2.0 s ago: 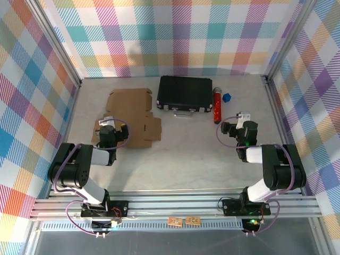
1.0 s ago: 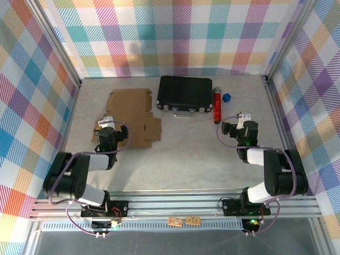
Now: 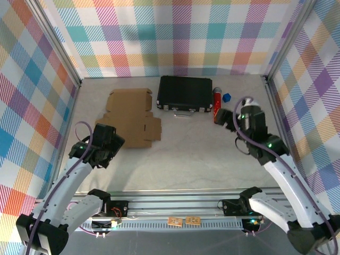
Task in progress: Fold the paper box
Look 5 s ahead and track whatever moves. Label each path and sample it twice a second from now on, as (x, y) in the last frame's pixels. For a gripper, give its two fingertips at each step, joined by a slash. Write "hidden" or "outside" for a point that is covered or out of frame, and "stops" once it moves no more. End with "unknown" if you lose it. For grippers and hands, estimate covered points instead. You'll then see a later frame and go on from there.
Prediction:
brown cardboard box: (128, 120) (128, 120) (128, 120) (120, 113) (110, 118) (136, 111) (146, 106) (150, 104) (154, 101) (154, 100) (154, 98)
robot's left gripper: (108, 158)/(118, 142) (116, 160)/(118, 146) (119, 151)/(120, 141) (113, 133)/(113, 133) (94, 119)/(94, 119) (118, 111)/(118, 111) (148, 89)/(148, 89) stops
robot's right gripper: (221, 112)/(239, 118) (200, 137)/(217, 136) (197, 136)/(212, 135) (195, 137)/(209, 134) (177, 120)/(190, 110) (174, 100)/(185, 96) (181, 97)/(190, 105) (161, 84)/(165, 96) (161, 88)/(163, 97) (158, 86)/(159, 92) (157, 86)/(158, 87)

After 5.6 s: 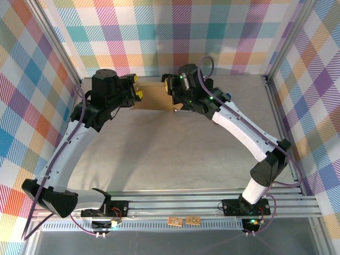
brown cardboard box: (153, 96) (154, 96) (154, 100) (154, 103) (159, 100) (174, 98) (181, 97) (180, 98) (183, 98) (182, 95) (182, 95)
robot's left gripper: (141, 90)/(138, 79) (141, 83)/(141, 83) (147, 83)/(147, 83) (147, 81)/(147, 81) (147, 82)/(146, 81) (134, 82)/(131, 69) (158, 88)/(158, 79) (163, 84)/(163, 82) (151, 89)/(152, 78) (157, 91)/(158, 81) (161, 91)/(163, 80)
robot's right gripper: (168, 82)/(168, 83) (171, 82)/(171, 82) (170, 76)/(170, 87) (174, 77)/(173, 84) (171, 81)/(171, 82) (183, 79)/(183, 80) (183, 76)/(184, 77) (181, 78)/(181, 79) (185, 78)/(185, 79) stops

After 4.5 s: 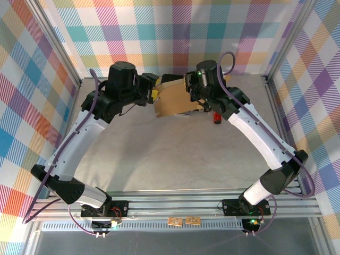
brown cardboard box: (182, 95) (182, 95) (182, 100) (184, 108) (188, 117) (179, 126) (179, 130) (178, 133) (178, 138) (179, 134) (180, 131)
robot's left gripper: (157, 91)/(159, 81) (162, 91)/(164, 80) (164, 88)/(165, 84) (161, 91)/(164, 79) (127, 92)/(129, 82) (137, 110)/(139, 108) (172, 135)/(172, 135) (173, 133)/(173, 133) (171, 137)/(171, 137) (151, 123)/(159, 121) (149, 140)/(158, 140)
robot's right gripper: (185, 78)/(186, 79) (185, 78)/(185, 79) (184, 78)/(184, 79) (186, 80)/(186, 80) (200, 90)/(200, 91) (177, 95)/(178, 96) (176, 98)/(176, 98) (176, 101)/(176, 102) (175, 109)/(175, 110) (176, 103)/(176, 104) (177, 106)/(177, 106)

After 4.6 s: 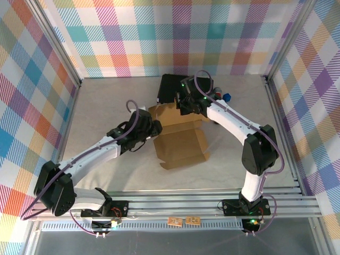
brown cardboard box: (179, 133) (180, 131) (181, 130) (182, 128) (183, 127) (184, 126) (184, 125) (183, 126) (181, 128) (179, 133) (177, 137)
robot's left gripper: (151, 128)/(159, 126) (149, 140)/(158, 140) (143, 128)/(153, 128) (136, 146)/(139, 142) (150, 137)/(152, 132) (157, 131)/(158, 126) (156, 133)/(159, 126) (152, 135)/(157, 128) (151, 134)/(156, 127) (146, 132)/(151, 125) (123, 134)/(127, 125)
robot's right gripper: (176, 102)/(176, 103) (177, 106)/(177, 106) (177, 103)/(178, 104) (180, 97)/(181, 98) (181, 97)/(181, 98) (183, 94)/(183, 94) (183, 91)/(183, 92) (182, 93)/(182, 94) (182, 95)/(182, 95) (180, 98)/(180, 98) (166, 111)/(166, 112)

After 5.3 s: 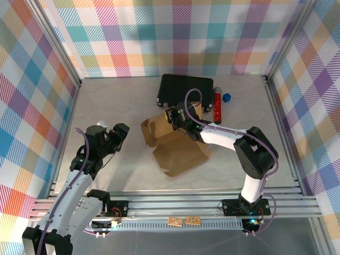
brown cardboard box: (176, 140) (171, 130) (175, 127) (183, 126) (185, 134) stops
robot's left gripper: (124, 137)/(128, 127) (124, 138)/(129, 129) (126, 140)/(131, 133) (129, 140)/(134, 133) (131, 138)/(136, 131) (135, 135)/(139, 131) (146, 127)/(150, 125) (151, 129)/(155, 129) (155, 130)/(159, 131) (157, 130)/(161, 132) (162, 131)/(165, 133)
robot's right gripper: (166, 111)/(166, 112) (163, 103)/(163, 103) (169, 110)/(169, 110) (180, 102)/(180, 102) (183, 110)/(183, 110) (183, 112)/(183, 113) (182, 112)/(182, 113) (182, 111)/(182, 112) (181, 111)/(181, 111) stops

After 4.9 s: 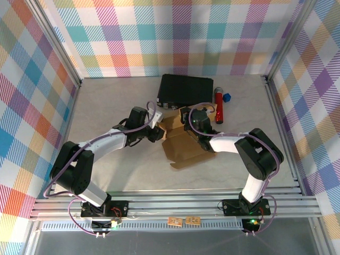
brown cardboard box: (188, 135) (185, 133) (183, 131) (182, 129) (182, 128) stops
robot's left gripper: (160, 130)/(164, 132) (162, 129)/(165, 131) (163, 126)/(166, 127) (165, 123)/(167, 124) (163, 121)/(163, 121) (163, 122)/(165, 122) (161, 121)/(164, 122) (152, 120)/(155, 121) (150, 129)/(153, 131) (160, 125)/(163, 127) (164, 124)/(167, 126)

